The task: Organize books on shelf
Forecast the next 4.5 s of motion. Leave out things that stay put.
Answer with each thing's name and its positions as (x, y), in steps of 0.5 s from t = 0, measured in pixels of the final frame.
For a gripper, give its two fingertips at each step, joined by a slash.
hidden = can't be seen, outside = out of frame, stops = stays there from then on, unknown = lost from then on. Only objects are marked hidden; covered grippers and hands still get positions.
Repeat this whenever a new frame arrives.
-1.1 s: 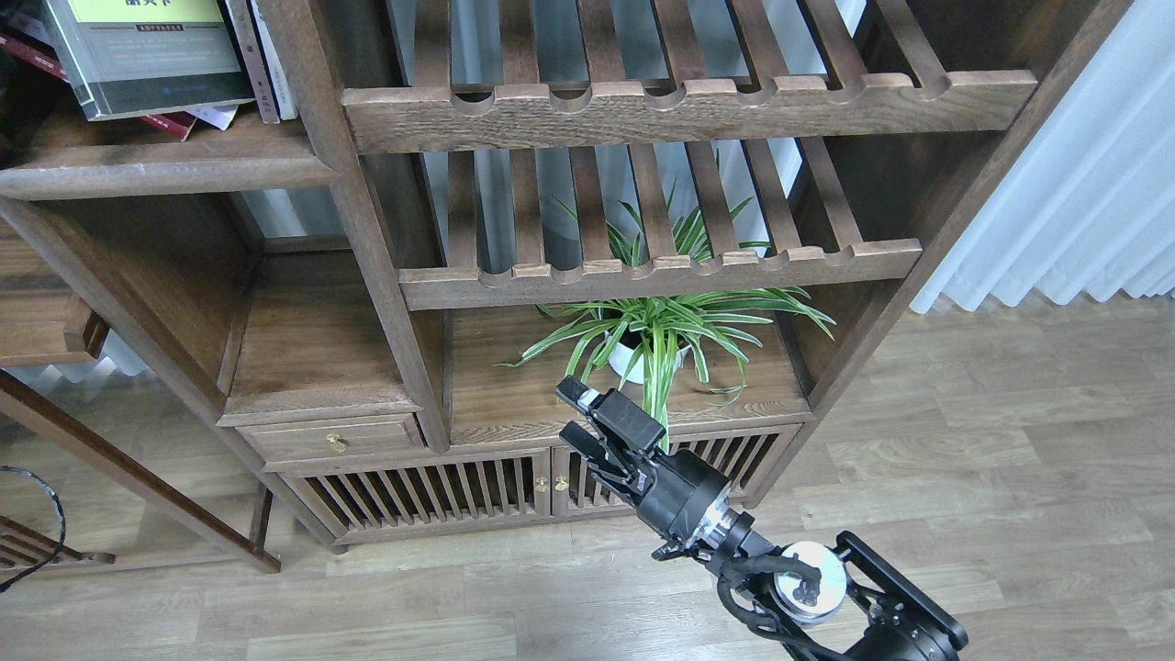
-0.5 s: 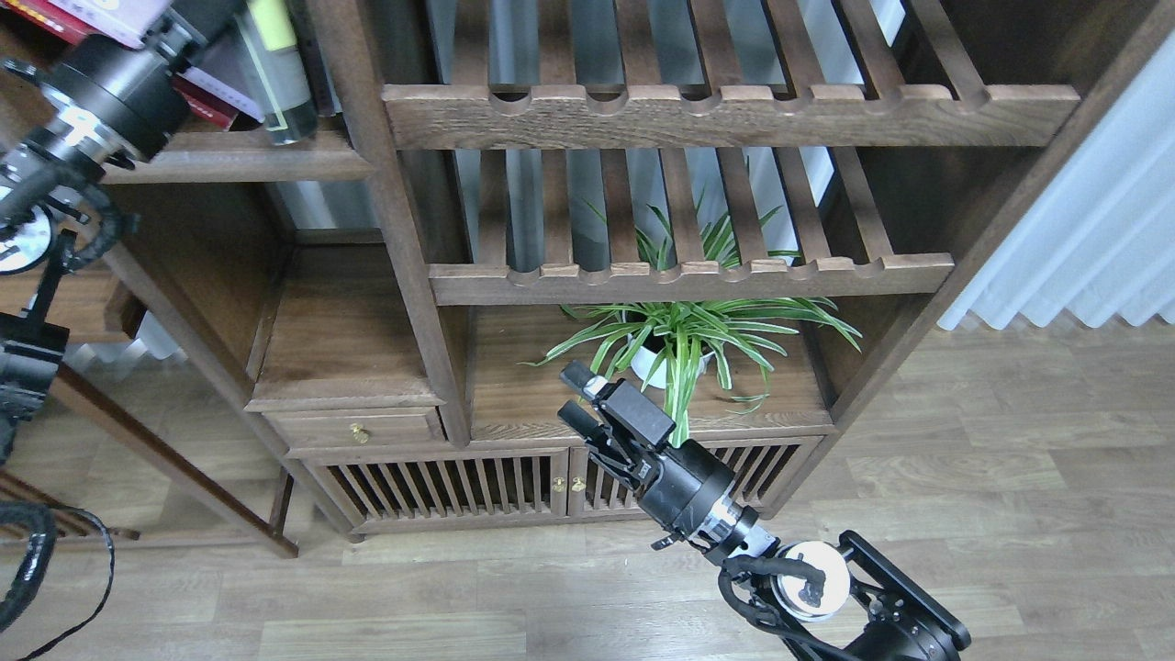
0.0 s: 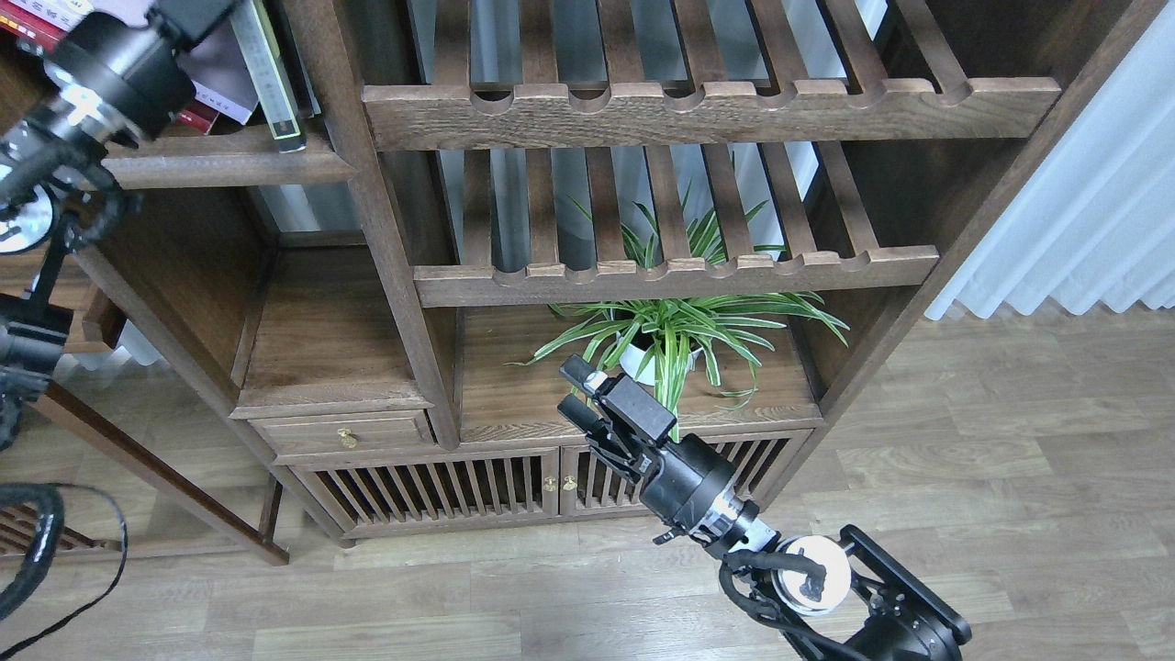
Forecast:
green and grey book: (268, 66) (262, 61) (248, 57) (214, 59) (197, 60) (210, 58) (196, 55) (182, 52) stops
robot's left gripper: outside outside outside outside outside outside outside outside outside (190, 17)/(300, 103)

